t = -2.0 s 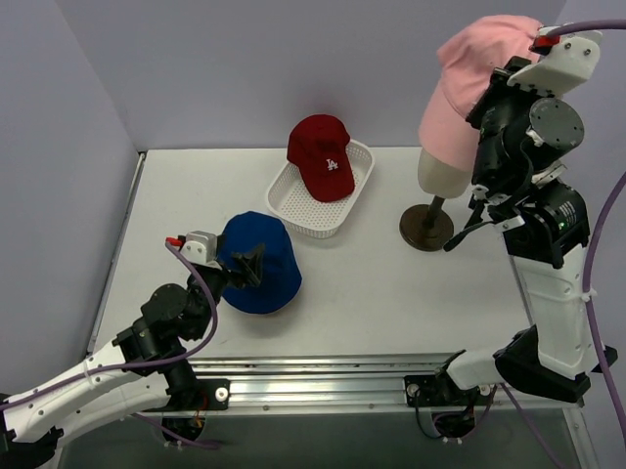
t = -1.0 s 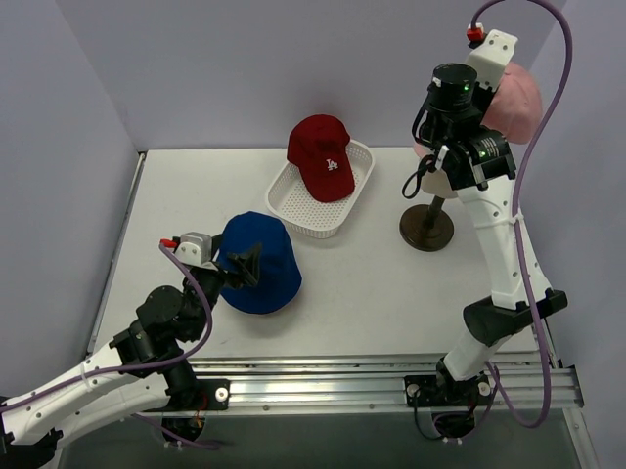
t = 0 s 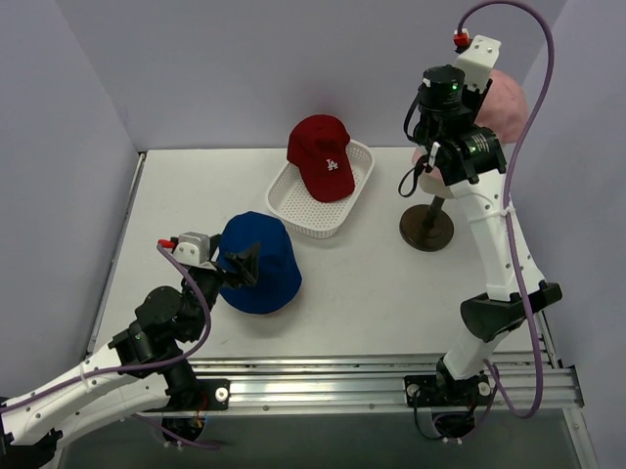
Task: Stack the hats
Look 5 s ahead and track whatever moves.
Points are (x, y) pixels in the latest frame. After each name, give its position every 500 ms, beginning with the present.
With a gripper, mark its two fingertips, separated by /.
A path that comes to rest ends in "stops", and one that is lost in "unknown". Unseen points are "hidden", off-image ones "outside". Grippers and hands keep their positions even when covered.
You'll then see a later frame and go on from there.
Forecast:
pink cap: (471, 128) (461, 138) stops
robot's left gripper: (221, 235)/(259, 242) (241, 233)/(277, 246) (312, 200)/(347, 221) (286, 220)/(321, 239) (262, 228)/(297, 242) (259, 226)/(295, 238) (257, 226)/(294, 238) stops
robot's right gripper: (458, 101)/(467, 104) (511, 88)/(525, 97) (535, 98)/(547, 108) (518, 107)/(531, 116) (495, 78)/(521, 92) (474, 91)/(504, 102) (474, 91)/(504, 100) (454, 74)/(482, 80) (442, 81)/(470, 86) (429, 85)/(457, 88) (387, 99)/(416, 101)

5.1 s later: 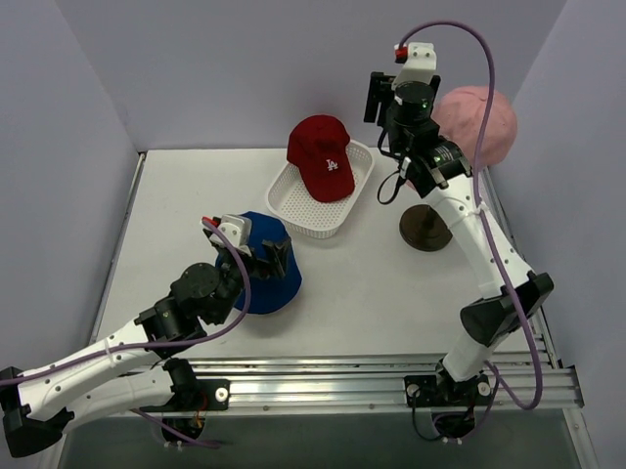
red cap: (321, 157) (321, 157) (321, 157) (321, 157) (320, 158) (319, 159) (351, 129) (393, 89) (455, 73) (496, 82) (476, 101)
robot's right gripper: (378, 96)/(407, 98) (333, 136)/(351, 134) (330, 149)/(345, 145) (333, 150)/(345, 147) (325, 150)/(337, 146) (331, 152)/(332, 152) (315, 113)/(315, 113) (390, 69)/(390, 69) (454, 82)/(454, 82) (499, 84)/(499, 84) (479, 101)/(479, 101)

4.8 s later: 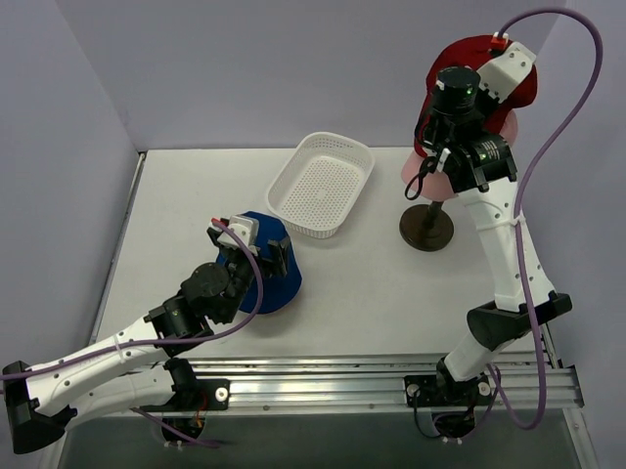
red cap: (476, 98) (475, 107) (471, 115) (469, 120) stops
robot's left gripper: (251, 227)/(289, 236) (251, 226)/(289, 236) (251, 226)/(289, 236) (257, 225)/(294, 237) (326, 169)/(365, 188) (328, 158)/(366, 175) (301, 169)/(337, 184) (291, 210)/(323, 222) (283, 240)/(313, 253) (277, 240)/(307, 254) (274, 239)/(305, 253)
robot's right gripper: (478, 97)/(478, 97) (482, 109)/(482, 109) (480, 112)/(486, 120) (496, 110)/(506, 119) (536, 117)/(544, 124) (513, 171)/(521, 179) (480, 232)/(485, 236) (473, 238)/(473, 238) (462, 224)/(462, 224) (453, 206)/(453, 206) (457, 203)/(457, 203)

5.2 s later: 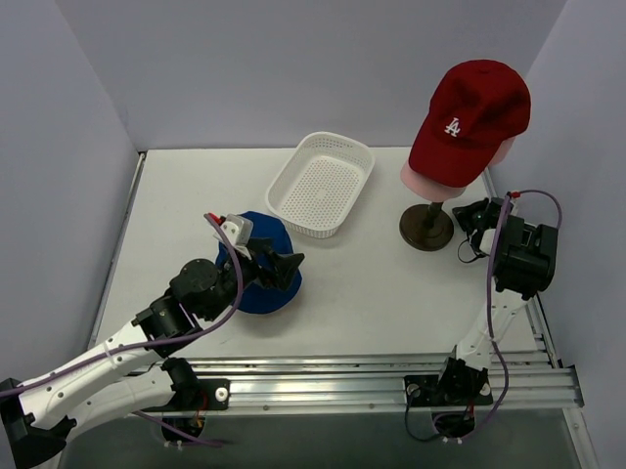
pink cap: (460, 143) (456, 143) (438, 146) (417, 149) (412, 151) stops
red cap: (468, 122) (461, 130) (441, 135) (418, 139) (413, 141) (410, 142) stops
mannequin head stand: (451, 172) (448, 173) (432, 176) (413, 179) (407, 181) stops
robot's left gripper: (273, 240)/(303, 254) (270, 241)/(301, 254) (265, 239)/(297, 251) (276, 219)/(310, 229) (311, 170)/(348, 183) (338, 154)/(369, 174) (344, 157)/(373, 179) (345, 161)/(373, 182) (343, 161)/(372, 183) stops
robot's right gripper: (454, 210)/(454, 210) (449, 214)/(449, 214) (438, 220)/(438, 220) (421, 227)/(421, 227) (415, 234)/(415, 234) (467, 183)/(469, 186) (497, 119)/(502, 127) (471, 106)/(475, 112) (468, 104)/(472, 110) (465, 108)/(469, 113) (461, 114)/(464, 119)

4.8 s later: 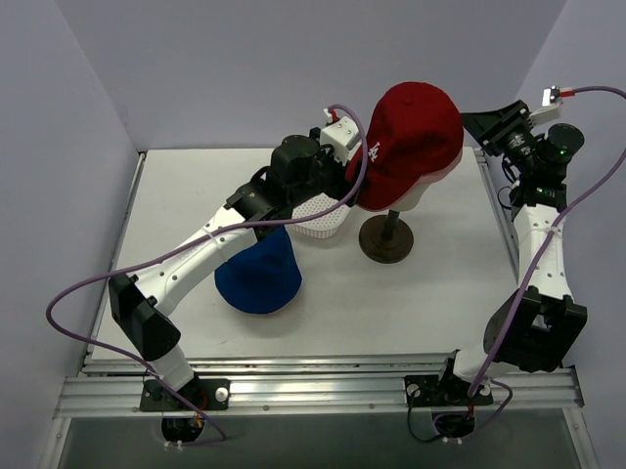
robot's left gripper: (340, 160)/(369, 181) (340, 160)/(369, 181) (339, 160)/(369, 181) (339, 160)/(368, 181) (341, 164)/(370, 184) (344, 165)/(372, 185) (345, 166)/(374, 186) (347, 170)/(375, 191) (350, 176)/(378, 197) stops
robot's right gripper: (461, 115)/(464, 120) (460, 115)/(462, 119) (458, 118)/(460, 122) (459, 123)/(459, 123) (461, 129)/(461, 129) (461, 136)/(461, 136) (464, 134)/(465, 135) (469, 135)/(473, 139) (472, 135)/(476, 140) (467, 150)/(471, 154) (469, 149)/(473, 154)

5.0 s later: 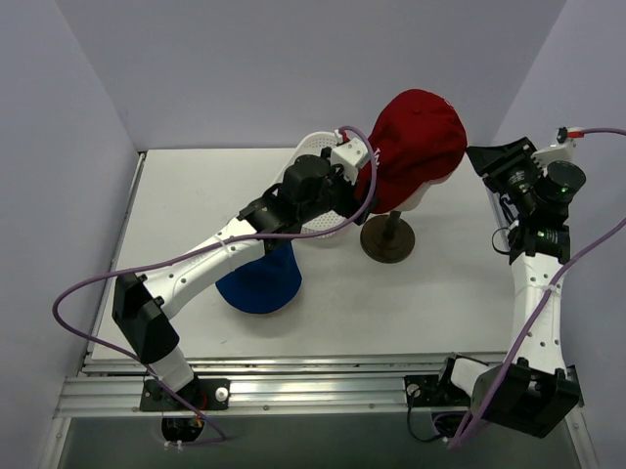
robot's left gripper: (351, 180)/(379, 201) (351, 180)/(379, 201) (351, 180)/(379, 201) (351, 181)/(379, 203) (349, 184)/(378, 207) (304, 172)/(340, 192) (288, 214)/(322, 230) (278, 219)/(314, 234) (269, 220)/(306, 234) stops
robot's right gripper: (469, 149)/(473, 154) (469, 149)/(472, 153) (455, 161)/(458, 164) (459, 166)/(462, 170) (467, 157)/(472, 162) (471, 143)/(478, 148) (464, 141)/(469, 146) (459, 149)/(464, 154) (461, 161)/(467, 166) (426, 186)/(437, 191) (408, 190)/(419, 195)

